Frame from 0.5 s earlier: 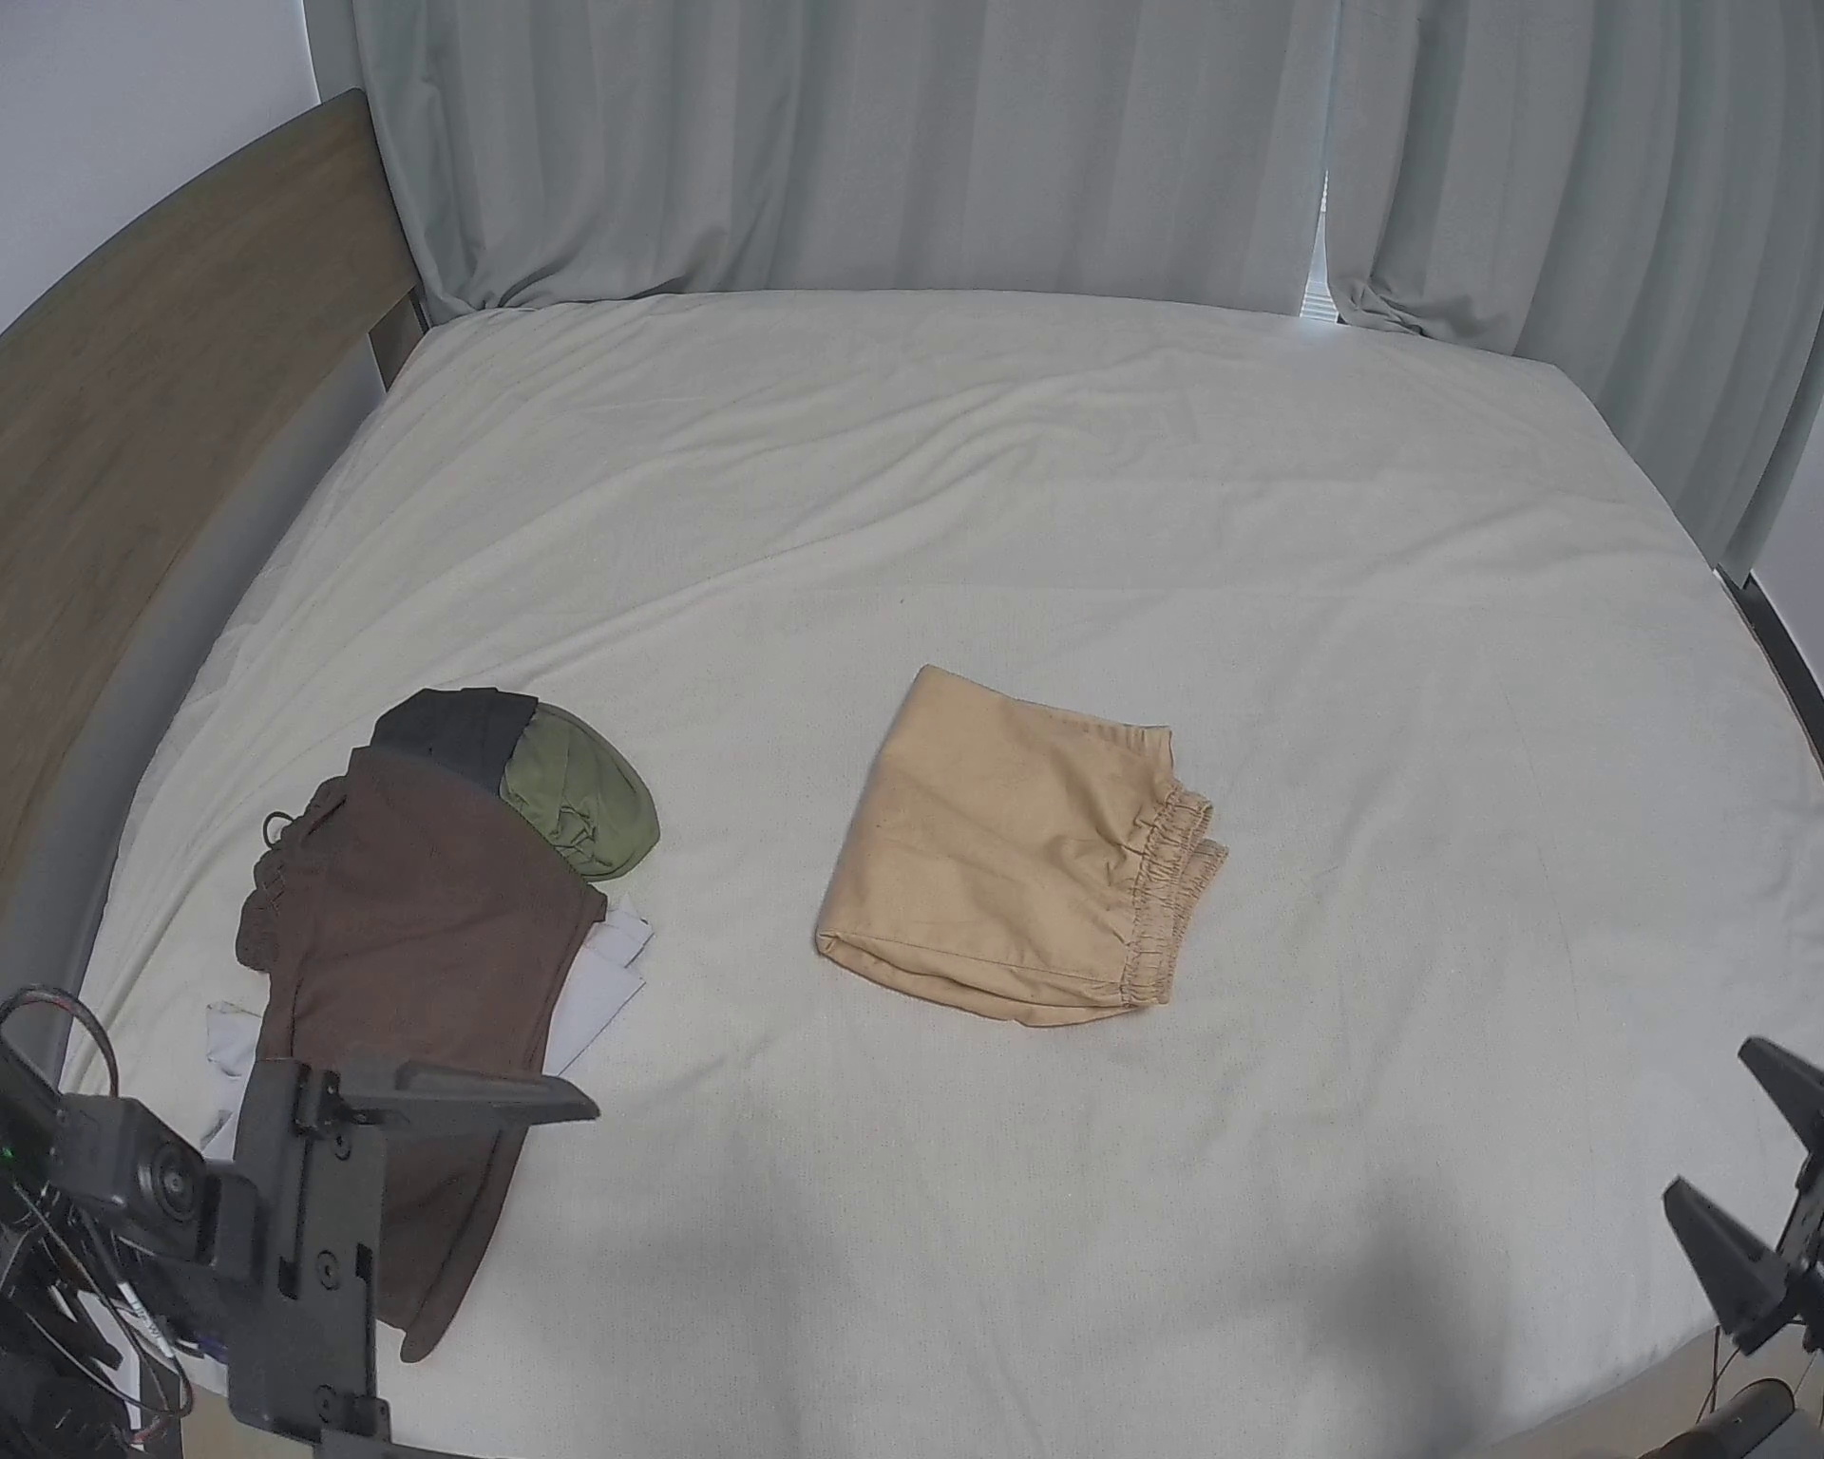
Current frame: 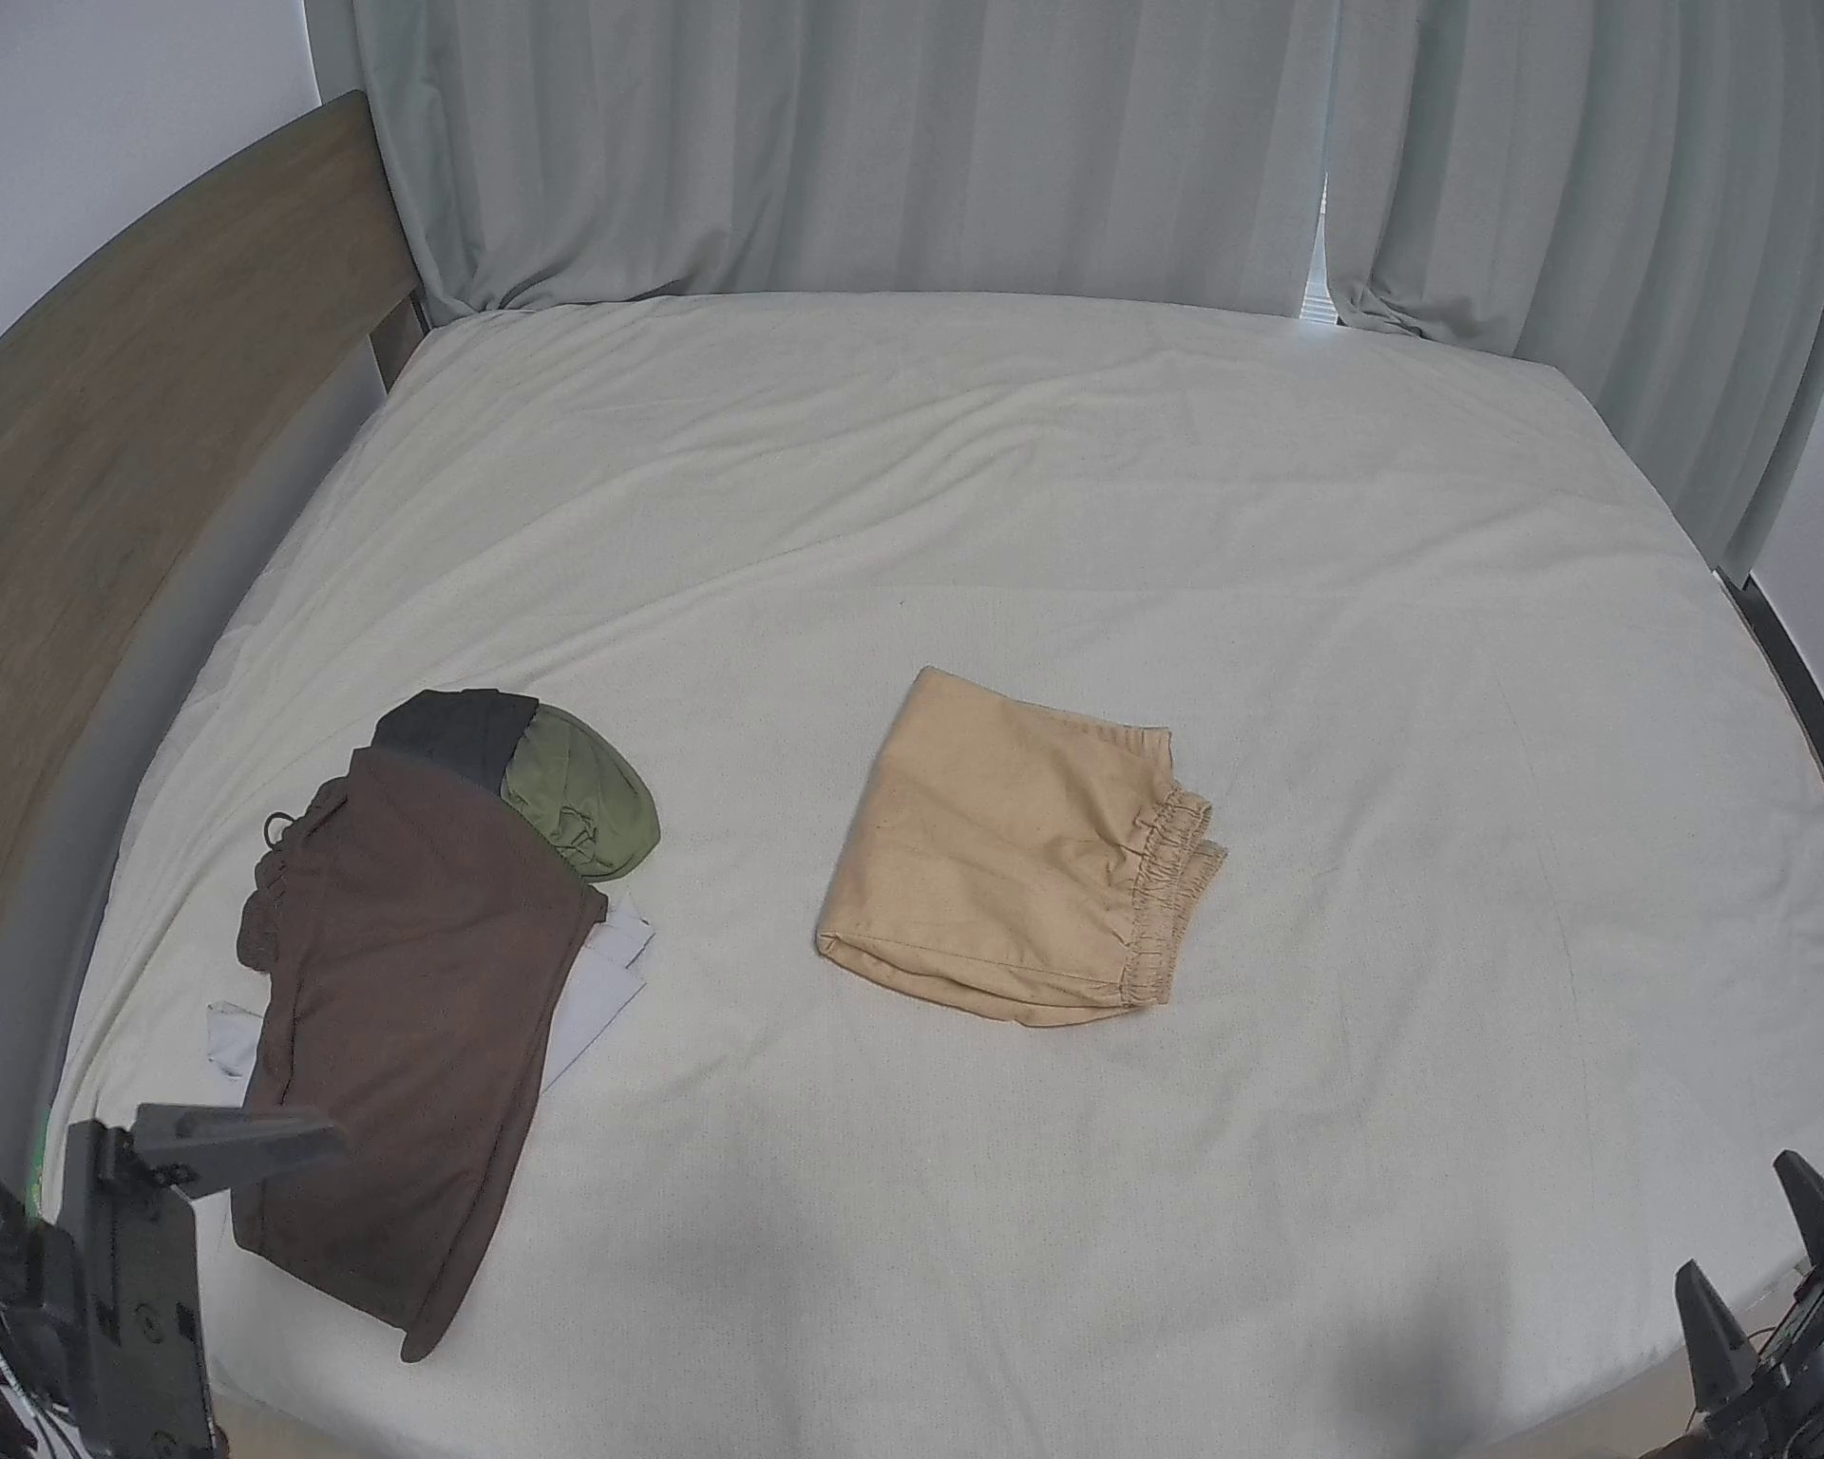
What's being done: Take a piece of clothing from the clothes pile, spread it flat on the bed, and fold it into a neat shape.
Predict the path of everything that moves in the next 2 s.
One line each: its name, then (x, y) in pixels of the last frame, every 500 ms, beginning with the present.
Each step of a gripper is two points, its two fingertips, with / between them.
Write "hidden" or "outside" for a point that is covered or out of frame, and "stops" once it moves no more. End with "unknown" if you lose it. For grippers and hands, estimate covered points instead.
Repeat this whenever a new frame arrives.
robot's left gripper: (316, 1137)/outside (178, 1220)/(300, 1384) (84, 1221)/(214, 1296) stops
robot's right gripper: (1698, 1250)/(1789, 1148) (1750, 1187)/outside (1756, 1180)/outside (1717, 1220)/(1812, 1155) (1721, 1216)/(1814, 1151)

